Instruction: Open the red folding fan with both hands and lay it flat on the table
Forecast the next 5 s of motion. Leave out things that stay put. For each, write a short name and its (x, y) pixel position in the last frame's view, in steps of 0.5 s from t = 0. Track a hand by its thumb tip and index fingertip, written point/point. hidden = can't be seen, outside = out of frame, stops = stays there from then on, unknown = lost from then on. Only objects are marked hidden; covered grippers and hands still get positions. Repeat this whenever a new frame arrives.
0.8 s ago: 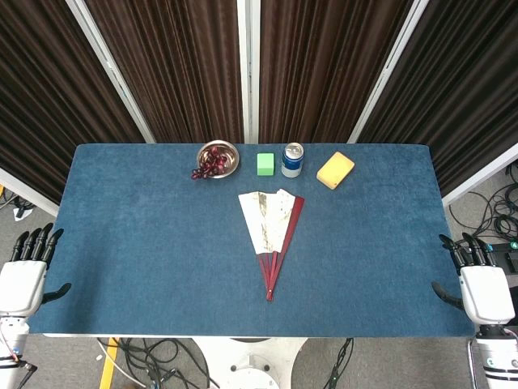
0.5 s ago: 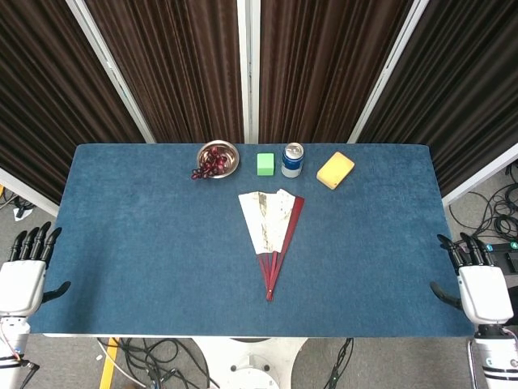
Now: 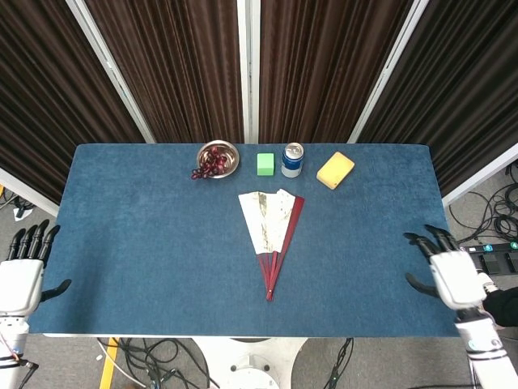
red folding fan: (271, 231) (271, 231) (271, 231) (269, 230) (265, 224) (258, 215) (245, 207) (231, 204) (223, 205) (223, 206) (234, 205)
left robot hand: (70, 281)/(59, 226) (71, 281)/(60, 226) (73, 281)/(62, 226) (75, 281)/(64, 225) (82, 275)/(70, 219) (113, 256)/(101, 196) (173, 239)/(164, 178) (209, 231)/(198, 172) (205, 227)/(197, 169) (188, 224)/(189, 170) (173, 223)/(176, 173)
right robot hand: (406, 275)/(404, 234) (345, 263)/(336, 231) (296, 253)/(283, 230) (282, 249)/(270, 233) (270, 242)/(260, 231) (259, 228)/(249, 218) (247, 220)/(235, 208) (230, 216)/(215, 202) (221, 216)/(206, 202) (224, 218)/(209, 204) (248, 223)/(232, 207)

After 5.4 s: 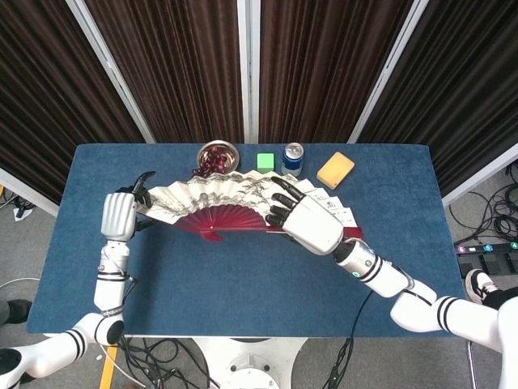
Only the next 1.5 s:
red folding fan: (246, 206) (253, 213) (257, 222) (257, 227)
left robot hand: (156, 221)/(155, 173) (167, 228)/(175, 185) (174, 237)/(184, 189) (174, 247)/(184, 197)
right robot hand: (283, 235)/(266, 219) (295, 244)/(280, 232) (310, 257)/(288, 230) (332, 265)/(308, 222)

